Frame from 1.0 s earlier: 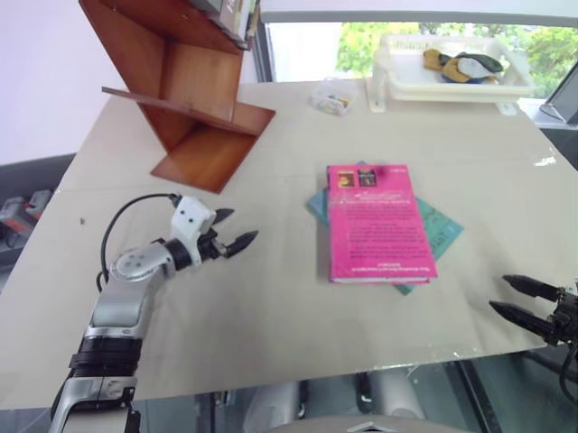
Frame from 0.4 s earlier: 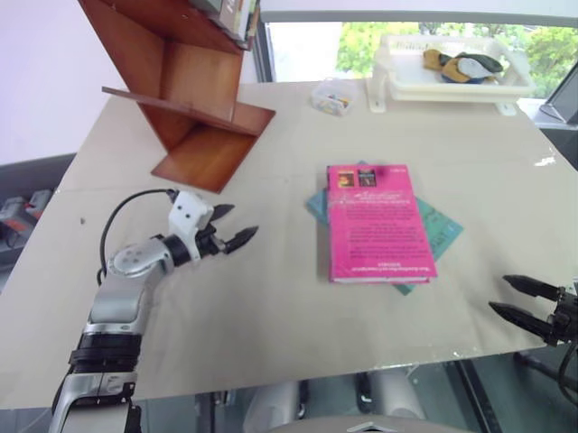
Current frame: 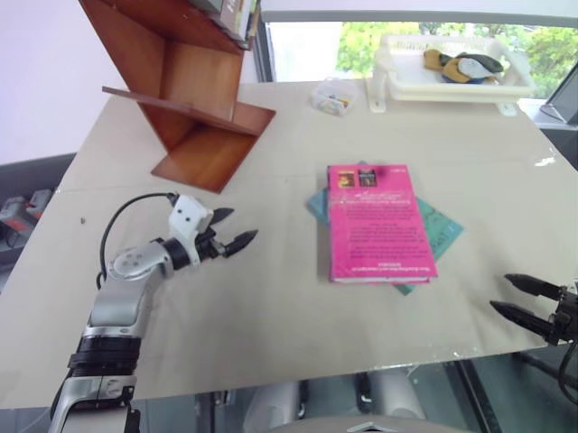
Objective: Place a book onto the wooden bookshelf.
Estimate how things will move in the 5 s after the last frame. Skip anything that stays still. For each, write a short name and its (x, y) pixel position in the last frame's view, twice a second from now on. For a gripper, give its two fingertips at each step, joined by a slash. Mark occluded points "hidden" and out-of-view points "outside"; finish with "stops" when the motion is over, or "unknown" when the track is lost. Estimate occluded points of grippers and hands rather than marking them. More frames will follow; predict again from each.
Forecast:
pink book: (379, 223) (379, 223) (379, 223) (379, 223) (376, 223) (359, 229) (354, 231) (351, 231) (349, 231) (354, 233) (362, 238)
left gripper: (234, 209)/(258, 230) (234, 208)/(257, 230) (234, 211)/(257, 232) (244, 200)/(264, 226) (234, 185)/(247, 222) (221, 191)/(236, 230) (226, 194)/(239, 233) (271, 224)/(281, 248) (294, 249)/(303, 259) (311, 251)/(320, 253) (324, 246)/(334, 242)
right gripper: (504, 275)/(490, 301) (507, 269)/(490, 294) (507, 266)/(490, 291) (534, 205)/(499, 227) (459, 170)/(427, 191) (410, 170)/(388, 196) (406, 169)/(383, 194) (480, 174)/(450, 200) (512, 187)/(474, 217) (519, 194)/(479, 225) (521, 198)/(479, 228)

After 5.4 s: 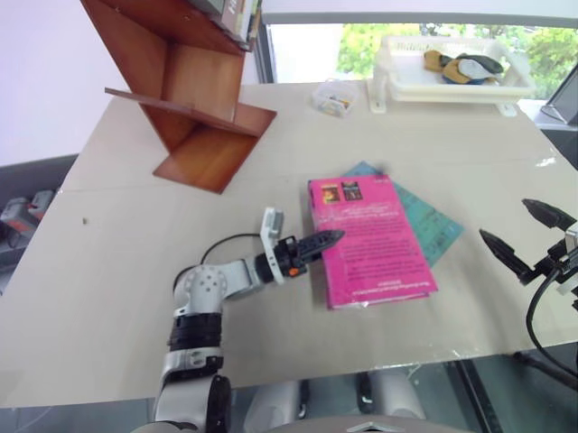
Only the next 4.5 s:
pink book: (369, 241) (369, 224) (344, 165) (370, 74) (321, 98) (258, 104) (202, 95) (178, 93) (169, 92) (164, 91)
left gripper: (335, 243)/(345, 233) (332, 234)/(340, 225) (313, 188)/(320, 179) (322, 98)/(333, 115) (285, 86)/(284, 106) (230, 92)/(230, 112) (170, 83)/(172, 104) (147, 77)/(146, 100) (114, 56)/(126, 96) (53, 6)/(107, 55)
right gripper: (522, 200)/(479, 230) (520, 201)/(478, 232) (537, 200)/(494, 229) (535, 226)/(509, 254) (547, 221)/(539, 257) (541, 212)/(535, 247) (530, 202)/(530, 241) (523, 204)/(525, 246) stops

